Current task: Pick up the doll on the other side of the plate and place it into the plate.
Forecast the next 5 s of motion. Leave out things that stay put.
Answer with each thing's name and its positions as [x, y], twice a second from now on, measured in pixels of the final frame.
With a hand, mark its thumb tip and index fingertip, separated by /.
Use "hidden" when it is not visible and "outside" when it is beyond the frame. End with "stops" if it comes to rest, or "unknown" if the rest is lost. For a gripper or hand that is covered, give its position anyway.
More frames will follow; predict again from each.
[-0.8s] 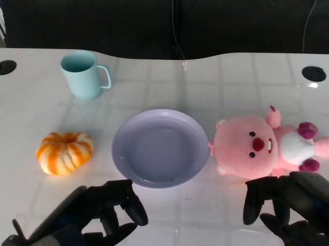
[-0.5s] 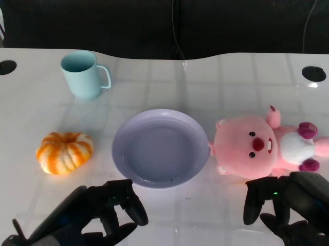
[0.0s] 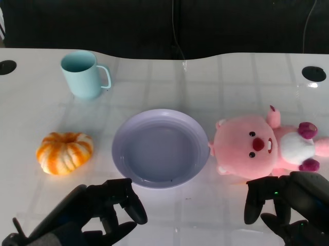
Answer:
pink plush doll: [265, 147] [265, 147] [265, 147] [265, 147] [267, 144] [266, 138] [269, 136] [269, 130] [251, 118] [210, 106] [173, 113]
left robot hand: [135, 223]/[143, 222] [135, 223]/[142, 222] [136, 224]/[144, 223] [138, 225]/[145, 224] [138, 228]/[145, 227] [139, 229]/[146, 228] [138, 232]/[146, 231] stops
right robot hand: [262, 215]/[249, 221] [261, 195]/[241, 178] [277, 185]/[263, 147] [293, 174]/[284, 116] [290, 168]/[288, 123] [284, 158]/[283, 122] [285, 154]/[285, 121] [285, 147]/[287, 116] [270, 134]/[270, 101] [238, 120]/[228, 85] [200, 125]/[186, 87]

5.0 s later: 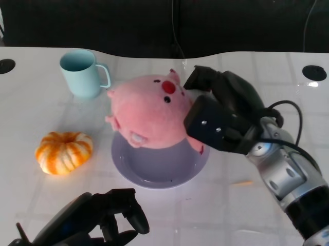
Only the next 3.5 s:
pink plush doll: [173, 113] [169, 132] [166, 147] [168, 147] stops
purple plate: [160, 149] [168, 152] [173, 154] stops
left robot hand: [136, 232]/[144, 232] [139, 234]/[148, 234] [142, 236]/[151, 236] [143, 235]/[152, 236] [142, 234]/[151, 235] [142, 233]/[151, 234] [138, 228]/[147, 229] [137, 226]/[145, 226]
right robot hand: [200, 125]/[186, 87] [191, 139]/[178, 101] [184, 151]/[171, 111] [188, 154]/[173, 109] [208, 160]/[193, 121] [231, 177]/[214, 149] [258, 200]/[240, 196] [270, 211]/[256, 217]

